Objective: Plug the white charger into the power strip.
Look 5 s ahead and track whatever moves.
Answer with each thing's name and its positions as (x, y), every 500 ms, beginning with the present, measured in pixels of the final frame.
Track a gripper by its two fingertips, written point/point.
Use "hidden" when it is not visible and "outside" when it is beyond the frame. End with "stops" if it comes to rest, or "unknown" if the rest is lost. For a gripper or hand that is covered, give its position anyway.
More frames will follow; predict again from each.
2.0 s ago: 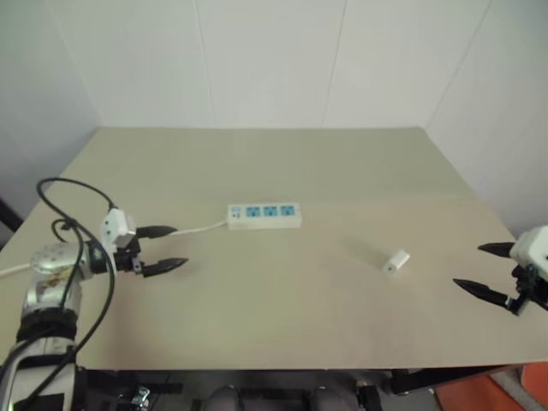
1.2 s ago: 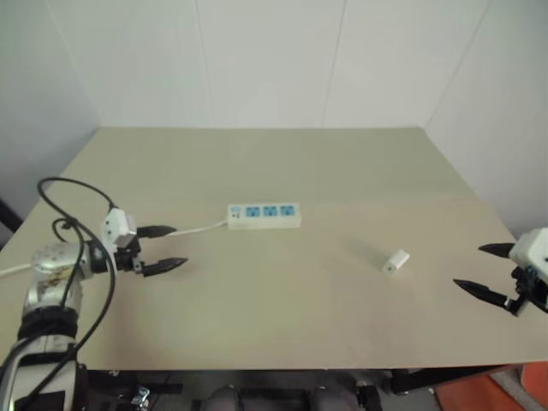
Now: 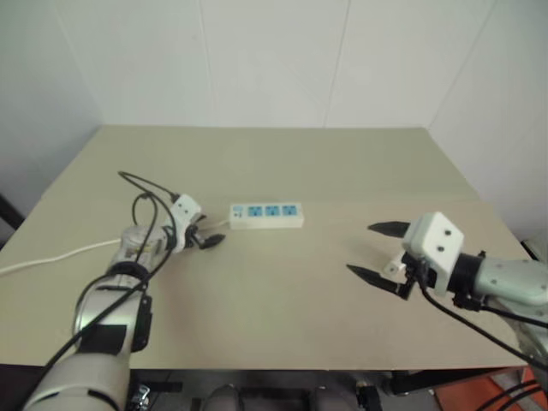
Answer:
white power strip with blue sockets: (265, 216) (261, 212) (269, 212) (274, 243) (269, 253) (269, 253) (269, 253) (269, 253) (269, 253) (269, 253) (279, 272)
left gripper: (206, 217)/(225, 236) (221, 226)/(223, 229) (230, 227)/(232, 230) (228, 256)/(232, 265) (225, 274)/(231, 295) (224, 251)/(232, 285) (229, 230)/(242, 260) (230, 239)/(243, 267) (234, 243)/(246, 268) (237, 246)/(248, 269) (245, 259)/(250, 285)
right gripper: (367, 227)/(346, 265) (361, 226)/(341, 263) (357, 233)/(337, 270) (348, 239)/(331, 275) (343, 241)/(328, 277) (344, 242)/(328, 277) (343, 243)/(327, 278) (344, 244)/(327, 279) (345, 243)/(328, 278) (346, 242)/(329, 277) (373, 235)/(362, 273)

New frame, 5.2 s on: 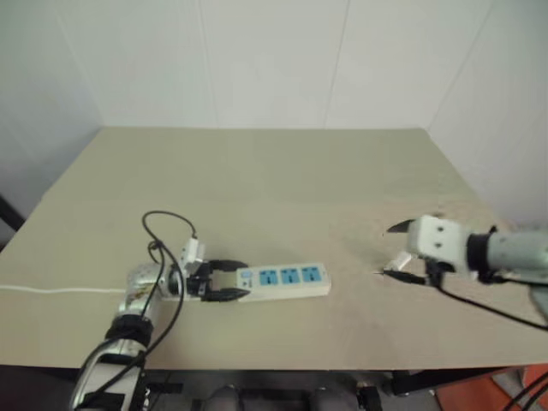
white charger: (396, 262) (396, 262) (396, 262) (396, 262) hidden hidden (308, 231) (281, 248) (270, 257) (270, 265) (271, 264)
right gripper: (386, 231)/(379, 271) (386, 241)/(409, 274) (381, 249)/(408, 274) (375, 257)/(401, 275) (377, 260)/(397, 270) (347, 235)/(356, 248) (300, 219)/(300, 235) (275, 231)/(274, 245) (264, 241)/(263, 256) (263, 249)/(262, 263) (264, 249)/(263, 263)

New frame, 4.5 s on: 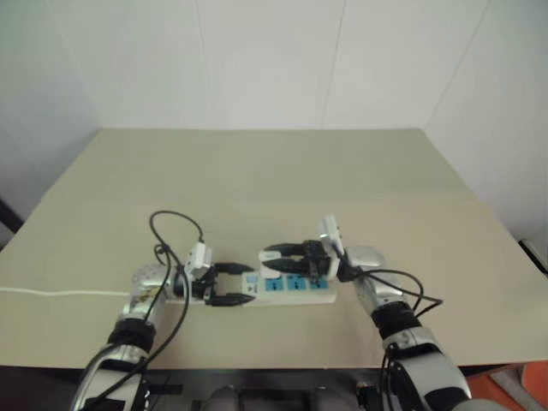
right gripper: (263, 249)/(262, 263) (264, 249)/(263, 263) (266, 249)/(264, 263) (266, 250)/(264, 264) (265, 251)/(262, 265) (263, 252)/(260, 266) (261, 253)/(259, 267) (263, 255)/(262, 270) (265, 258)/(264, 273) (264, 261)/(263, 275) (264, 263)/(263, 279)

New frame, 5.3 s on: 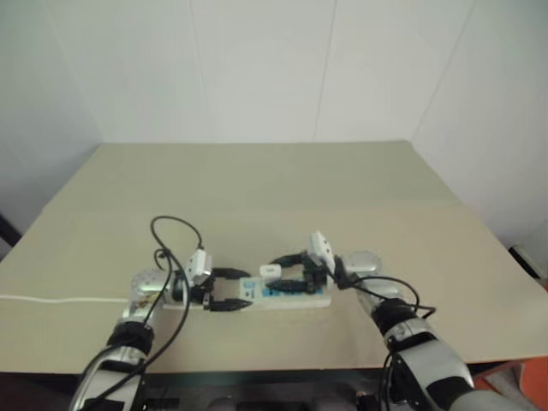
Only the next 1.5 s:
left gripper: (251, 276)/(253, 303) (253, 276)/(254, 304) (245, 267)/(244, 299) (240, 259)/(236, 294)
right gripper: (268, 264)/(265, 285) (275, 261)/(273, 292) (288, 259)/(288, 293) (309, 253)/(311, 290)

